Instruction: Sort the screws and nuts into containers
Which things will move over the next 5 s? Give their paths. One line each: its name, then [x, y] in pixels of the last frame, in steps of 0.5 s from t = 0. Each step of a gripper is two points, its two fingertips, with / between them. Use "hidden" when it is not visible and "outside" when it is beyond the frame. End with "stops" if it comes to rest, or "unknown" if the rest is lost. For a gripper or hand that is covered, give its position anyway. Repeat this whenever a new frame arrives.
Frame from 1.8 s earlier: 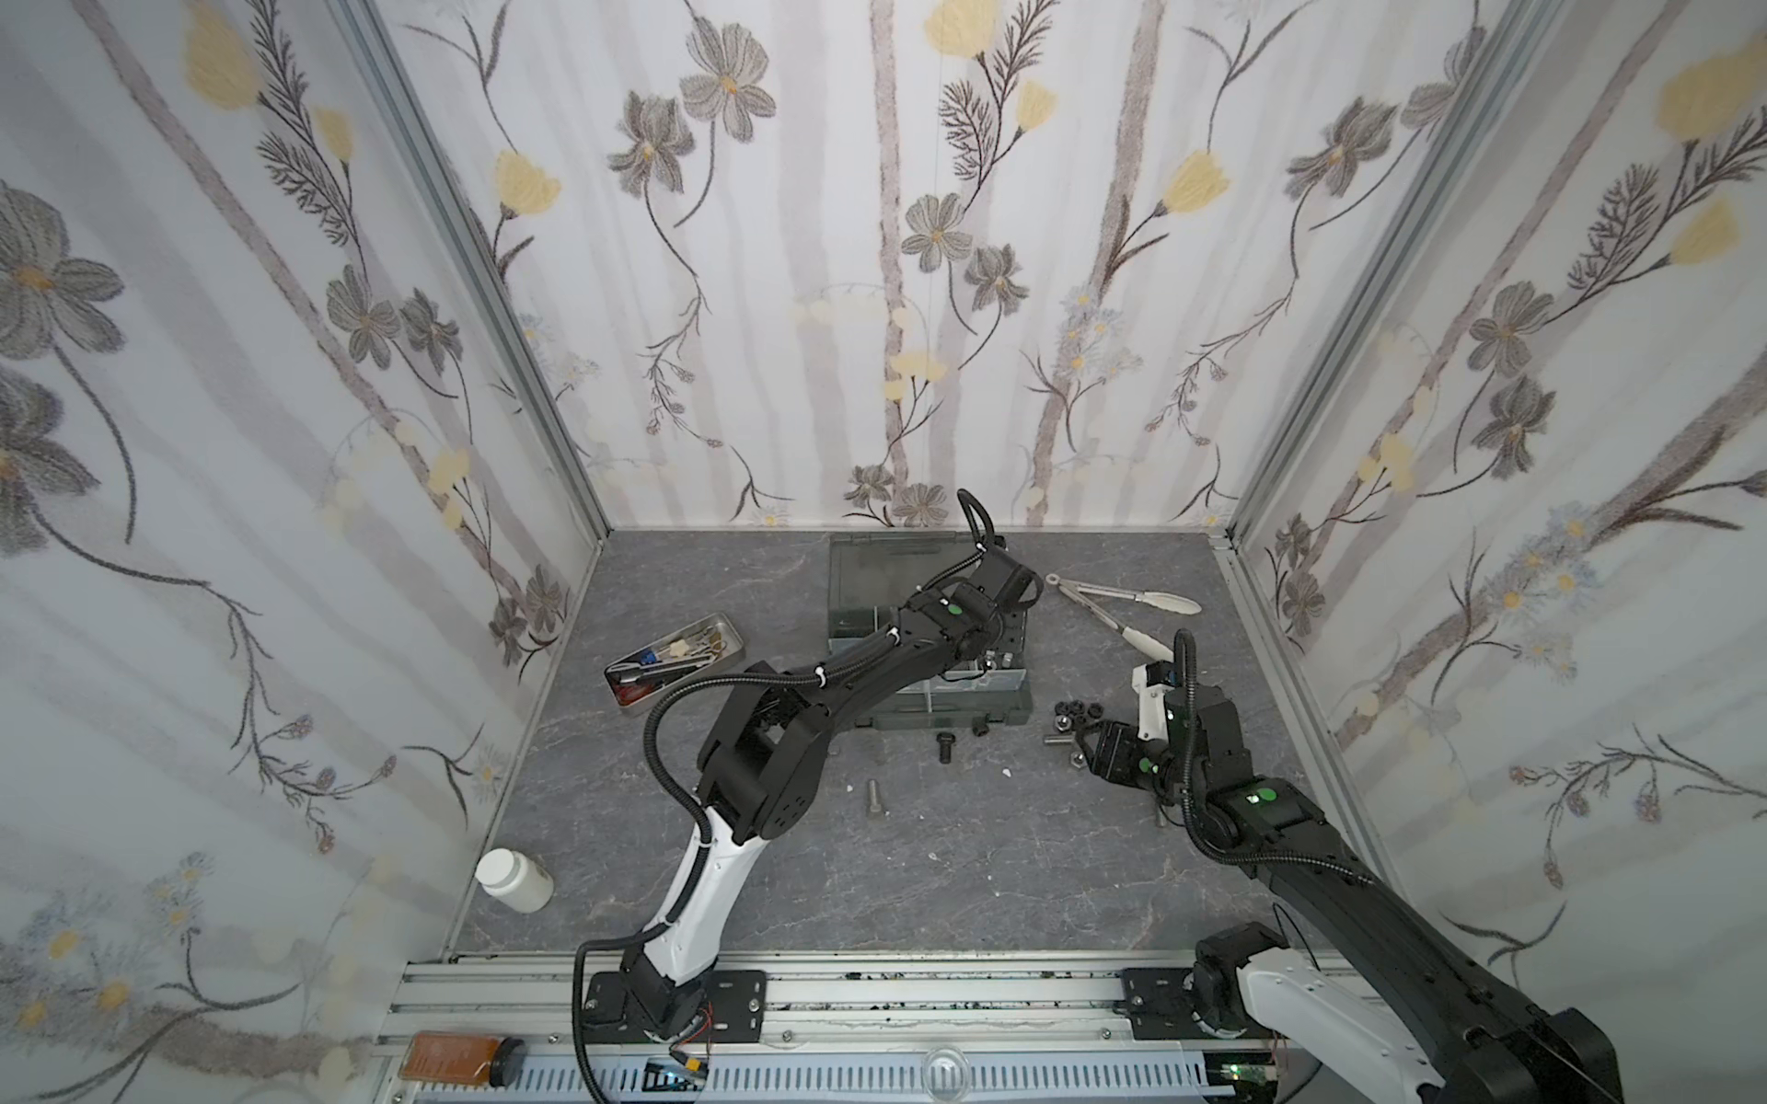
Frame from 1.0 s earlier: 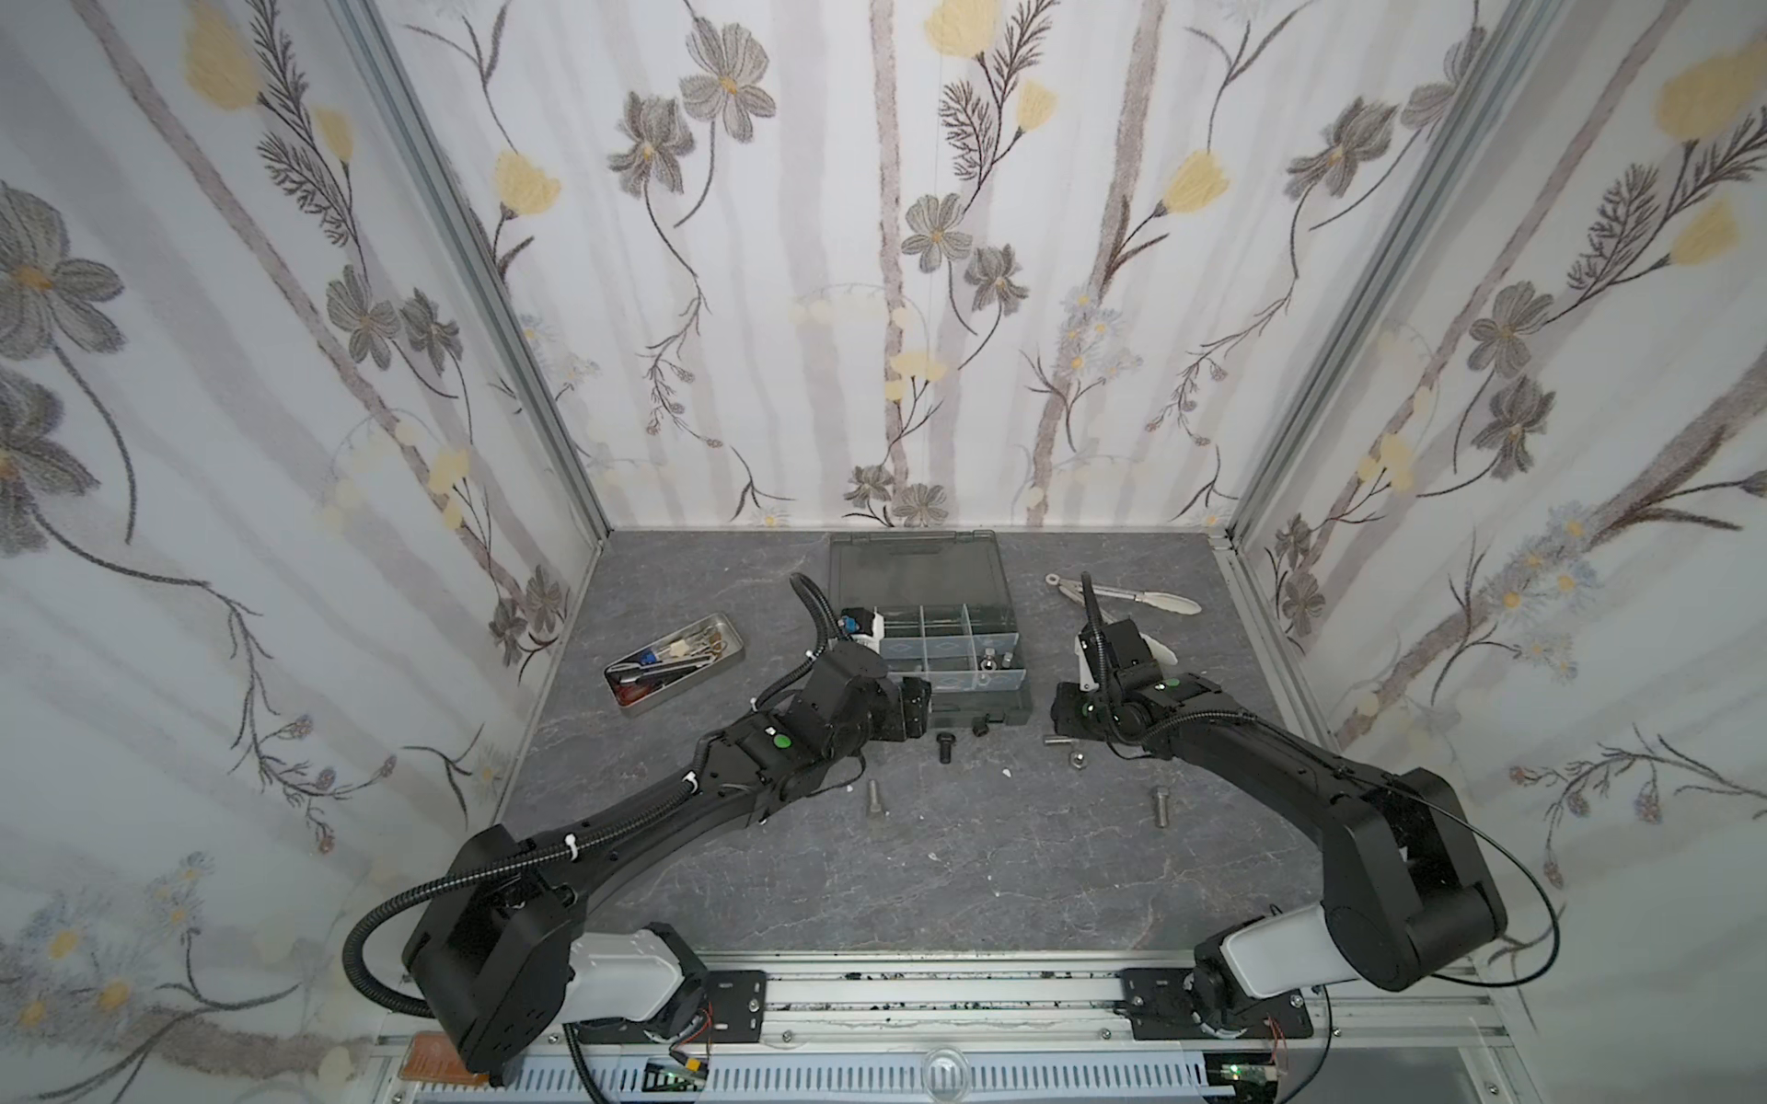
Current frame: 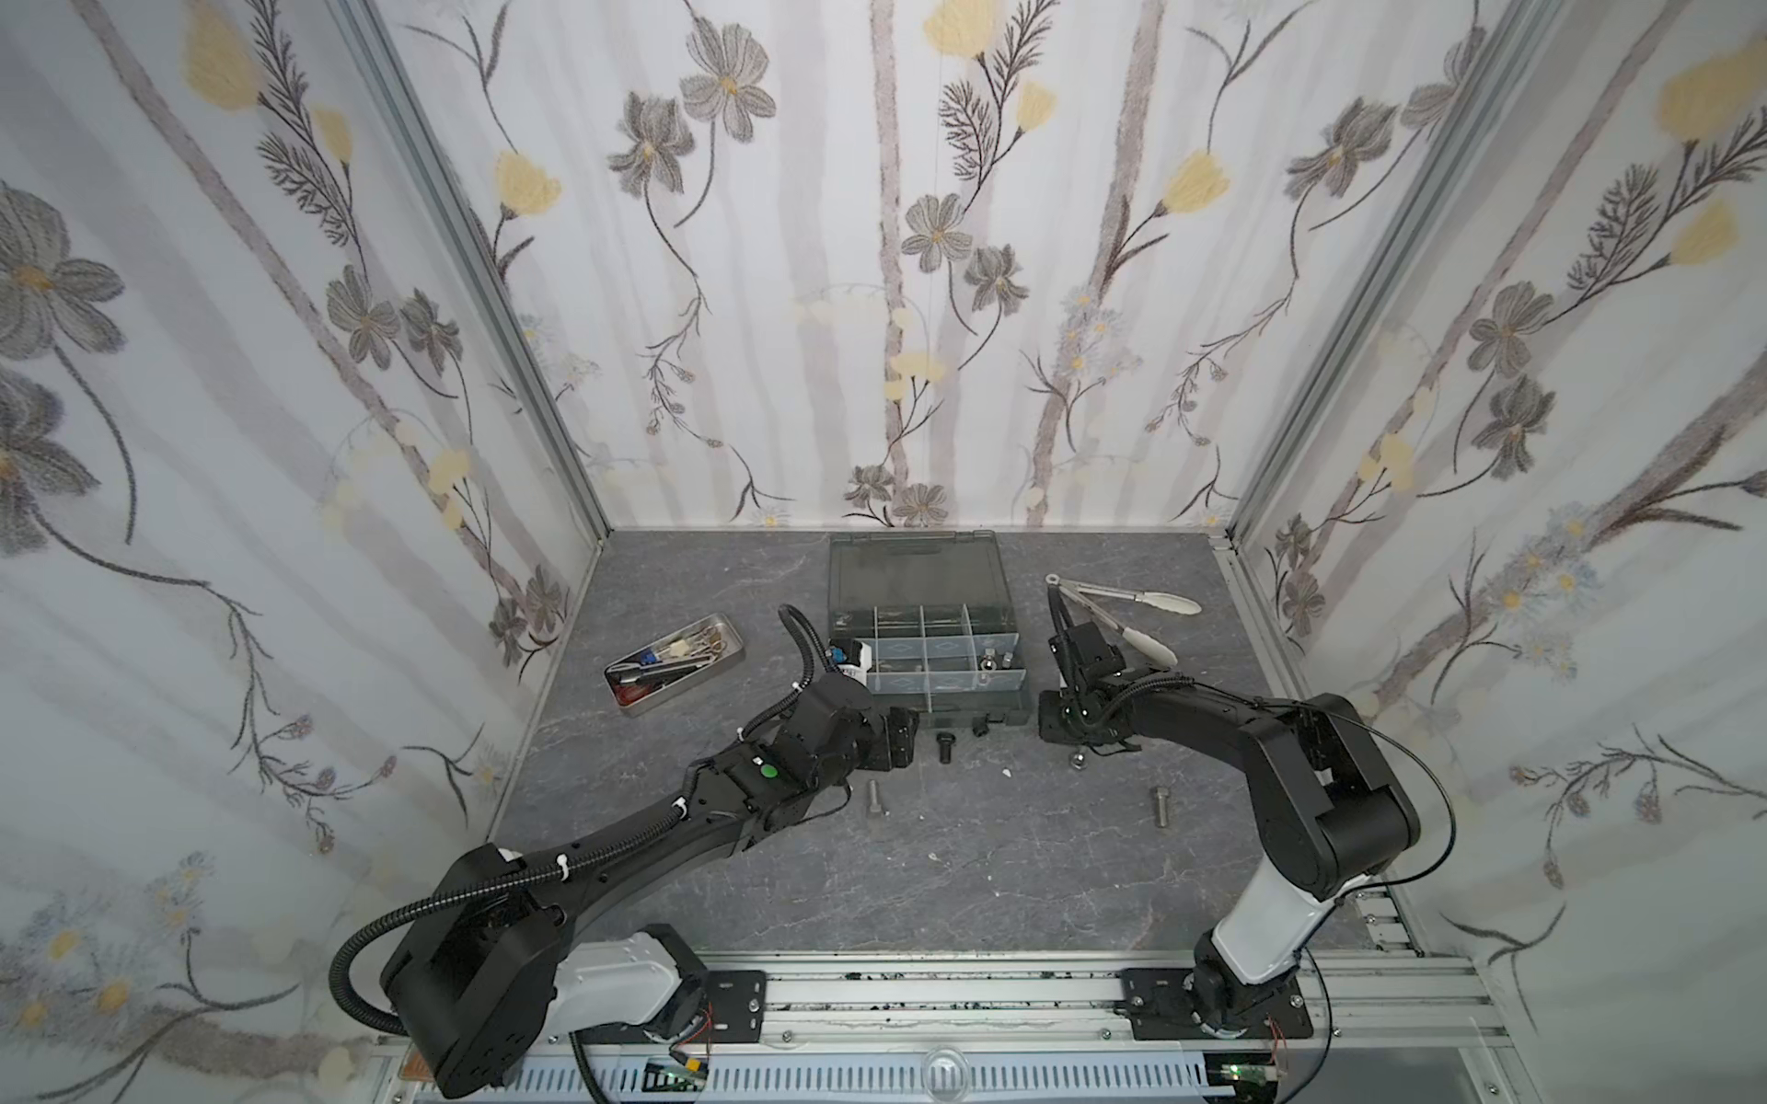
left gripper: [906, 720]/[900, 759] [906, 720]/[900, 759] [906, 730]/[897, 769] [906, 735]/[896, 773] [921, 735]/[912, 772] [947, 743]/[936, 779] [953, 748]/[941, 787] [950, 748]/[941, 787] [946, 750]/[936, 788] [938, 751]/[928, 789] [920, 753]/[912, 792]
right gripper: [1046, 712]/[1046, 731] [1044, 712]/[1044, 726] [1010, 668]/[1010, 682] [988, 633]/[990, 651] [1015, 654]/[1018, 681] [1059, 719]/[1061, 751] [1063, 751]/[1066, 781] [1060, 753]/[1063, 776] [1062, 753]/[1063, 770] [1058, 739]/[1058, 753] [1026, 693]/[1026, 707]

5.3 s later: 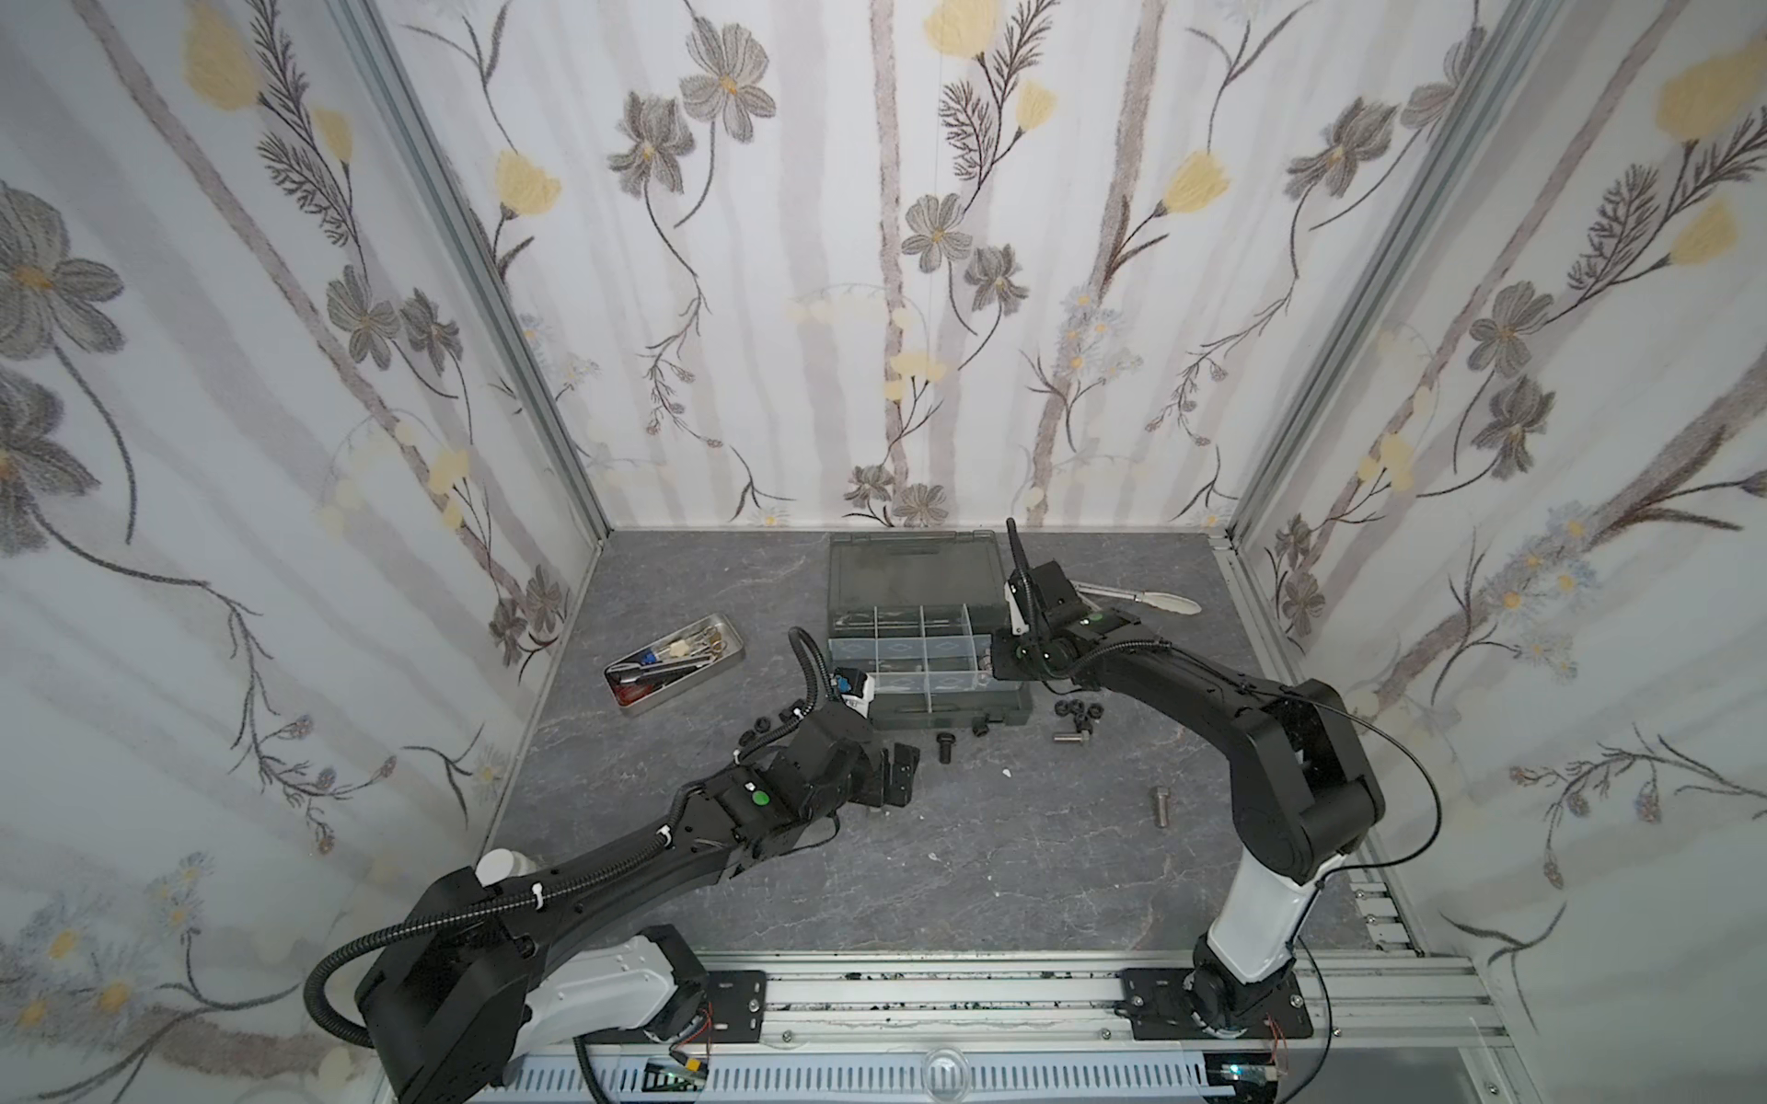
left gripper: [908, 756]/[900, 795] [890, 772]/[882, 810] [871, 791]/[865, 827] [883, 800]/[880, 820] [894, 803]/[894, 815] [905, 792]/[905, 803] [923, 725]/[923, 736] [950, 656]/[950, 667] [955, 649]/[955, 665] [958, 643]/[958, 665] [944, 655]/[941, 687]
right gripper: [997, 660]/[997, 673] [984, 644]/[986, 663] [991, 630]/[996, 657] [1027, 678]/[1040, 713] [1036, 692]/[1052, 730] [1039, 694]/[1055, 732] [1047, 702]/[1061, 738] [1052, 711]/[1065, 747] [1057, 720]/[1068, 756] [1060, 731]/[1069, 764] [1053, 736]/[1056, 769]

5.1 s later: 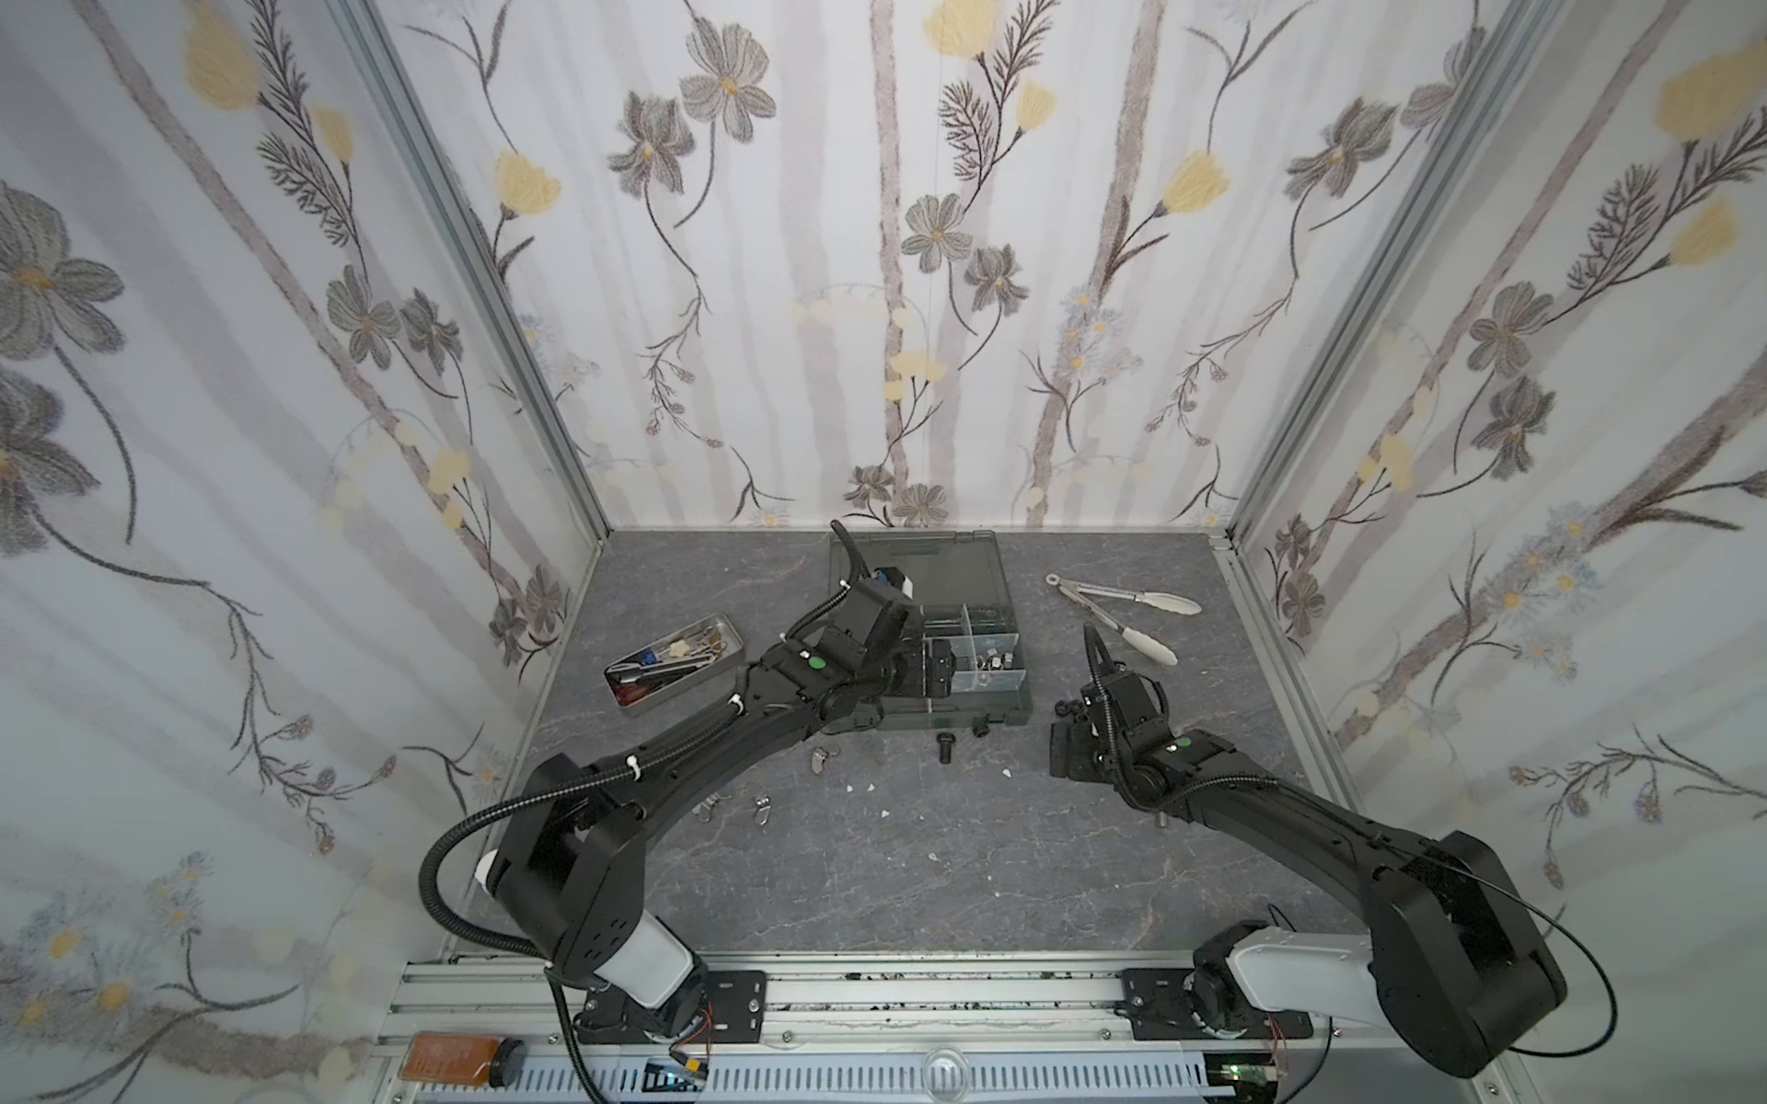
left gripper: [941, 657]/[939, 690] [918, 688]/[911, 725] [903, 702]/[895, 740] [892, 711]/[884, 749] [888, 713]/[878, 752] [885, 717]/[874, 757] [883, 722]/[872, 763] [880, 727]/[869, 768] [877, 729]/[866, 771] [873, 732]/[862, 774] [864, 734]/[854, 778]
right gripper: [1052, 737]/[1055, 770] [1043, 731]/[1045, 760] [1038, 731]/[1039, 752] [1035, 731]/[1035, 748] [1038, 730]/[1038, 748] [1033, 725]/[1033, 747] [1016, 726]/[1018, 750] [1001, 744]/[1007, 762] [999, 744]/[1004, 757] [989, 711]/[993, 725] [957, 644]/[959, 661]

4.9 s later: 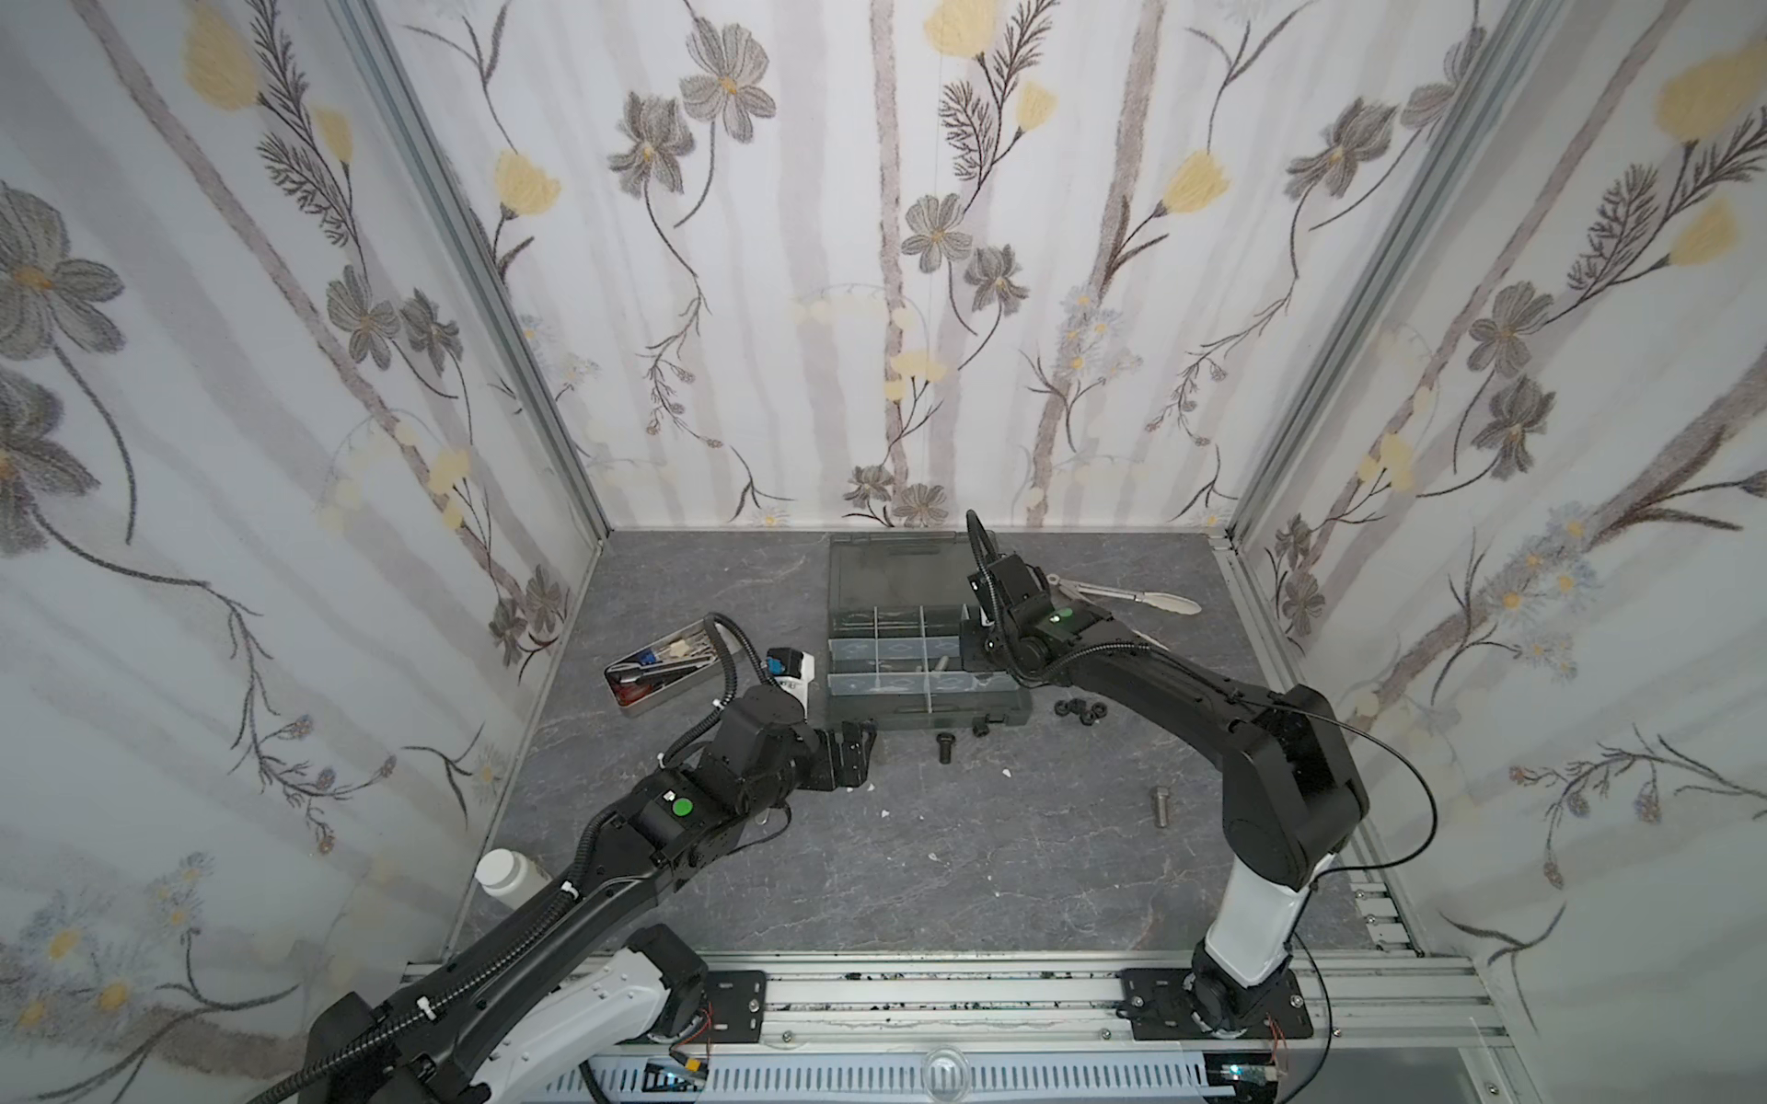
left gripper: [867, 734]/[856, 778] [861, 733]/[850, 777] [872, 734]/[861, 777] [924, 744]/[916, 786] [961, 757]/[944, 799] [949, 762]/[932, 803] [937, 767]/[920, 808] [931, 770]/[914, 814] [912, 752]/[898, 799] [826, 700]/[839, 741] [776, 696]/[795, 731]
right gripper: [966, 654]/[969, 668] [943, 627]/[946, 649] [959, 627]/[962, 655] [1046, 686]/[1049, 716] [1111, 759]/[1108, 791] [1119, 774]/[1114, 798] [1126, 788]/[1121, 805] [1129, 792]/[1126, 806] [1127, 782]/[1124, 796] [1069, 713]/[1070, 727] [962, 646]/[965, 660]

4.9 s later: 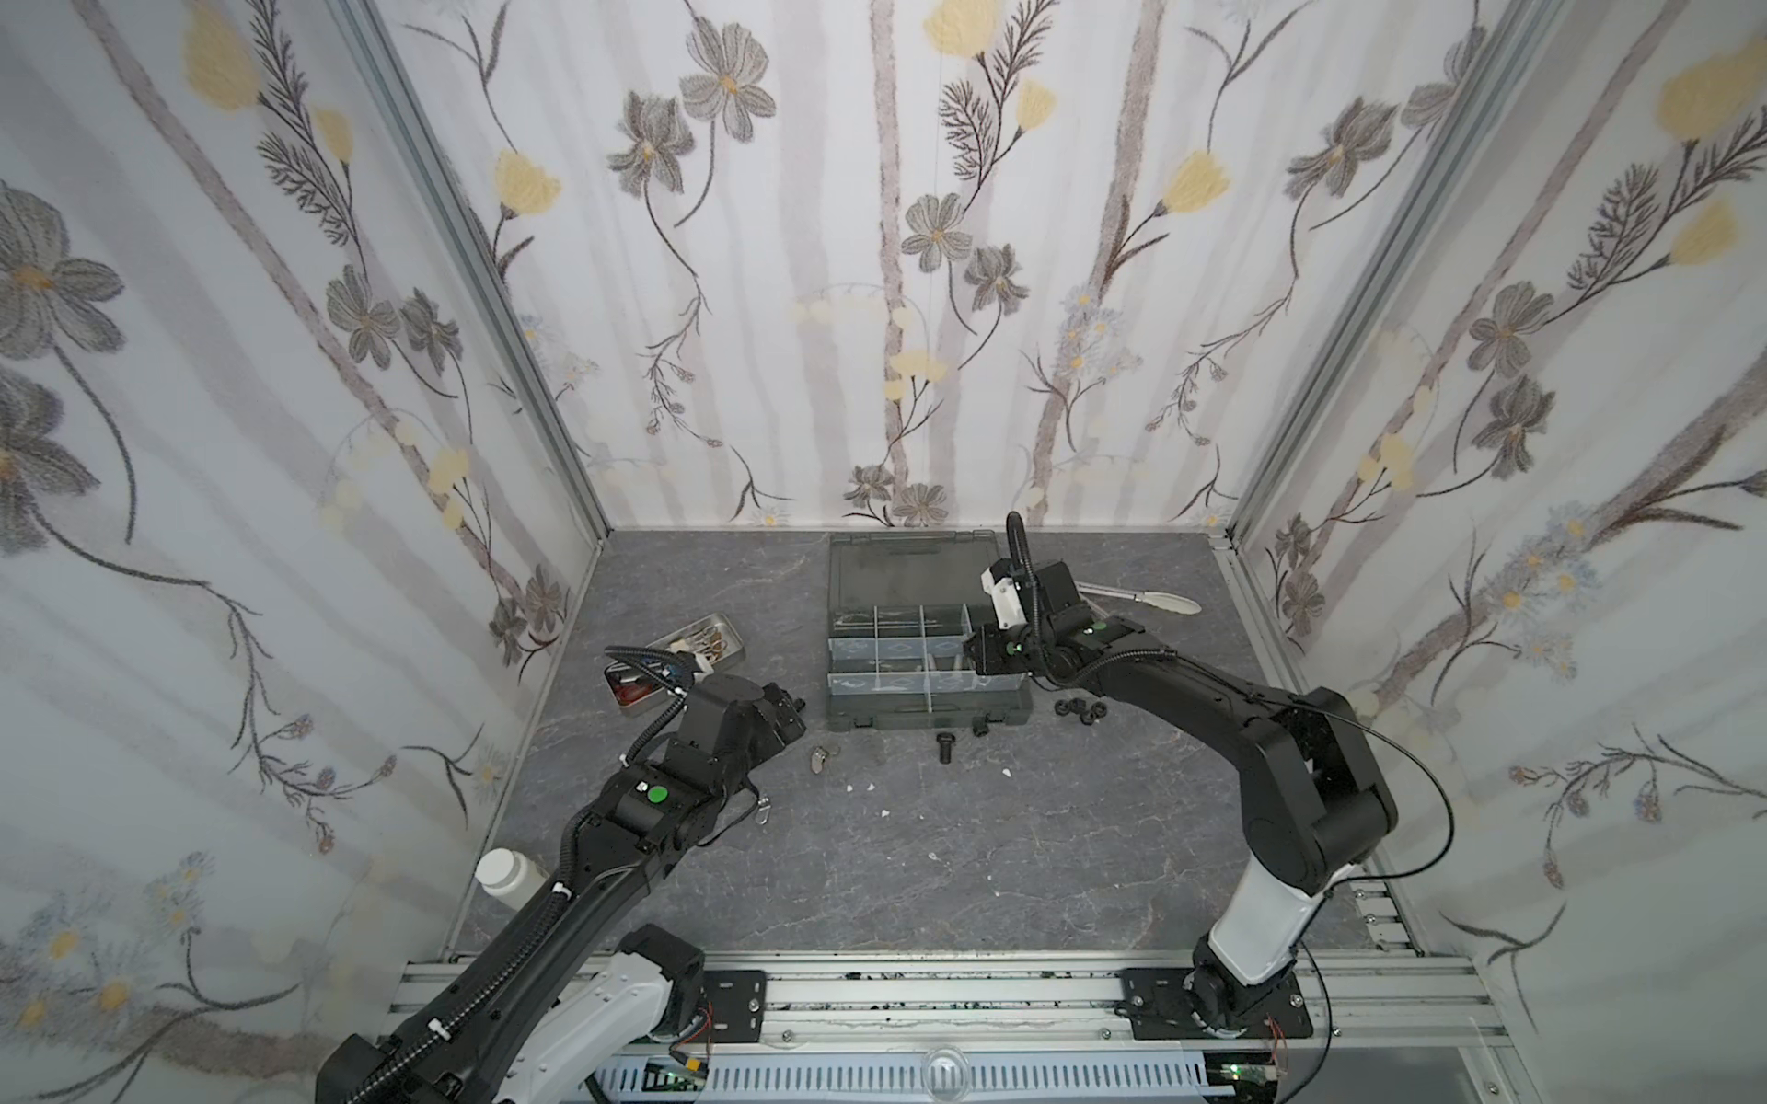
left gripper: [779, 693]/[798, 729] [762, 716]/[778, 746] [756, 738]/[773, 762] [757, 790]/[776, 806] [771, 800]/[782, 806] [775, 795]/[786, 800] [780, 789]/[791, 795] [784, 785]/[795, 790] [784, 799]/[800, 806] stops
right gripper: [966, 646]/[969, 660] [938, 648]/[941, 662] [931, 645]/[937, 662] [946, 630]/[957, 658] [970, 643]/[986, 674] [978, 647]/[994, 678] [986, 651]/[1003, 683] [994, 654]/[1011, 688] [996, 659]/[1012, 692] stops

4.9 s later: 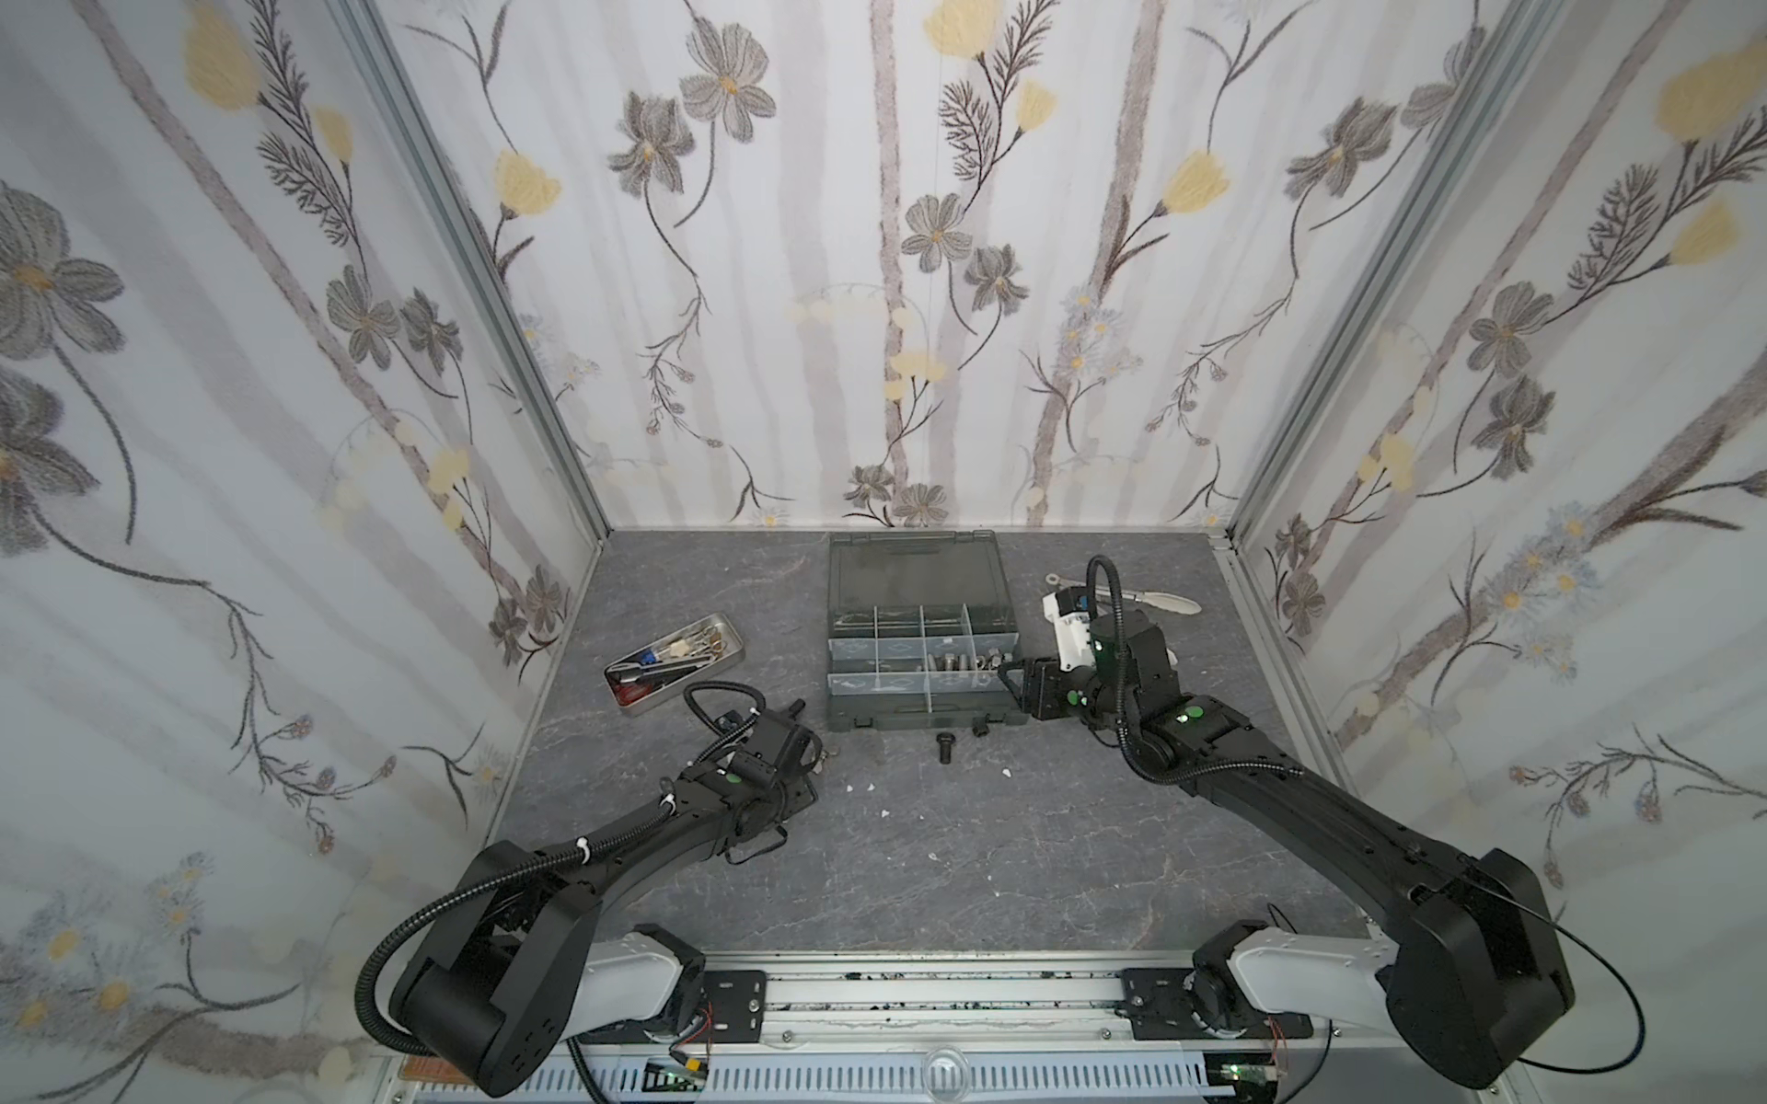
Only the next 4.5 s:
left gripper: [792, 798]/[806, 803] [784, 806]/[798, 811] [786, 802]/[800, 808] [791, 800]/[803, 806] [804, 781]/[815, 787] [854, 735]/[865, 741] [939, 684]/[950, 690] [955, 672]/[971, 682] [906, 652]/[920, 676] [817, 665]/[826, 712]
right gripper: [999, 668]/[1016, 701] [997, 668]/[1013, 701] [1000, 670]/[1017, 705] [1002, 672]/[1019, 707] [1005, 677]/[1021, 710] [1021, 691]/[1038, 725] [1049, 709]/[1066, 745] [1042, 713]/[1060, 750] [964, 735]/[988, 771] [845, 773]/[864, 806]

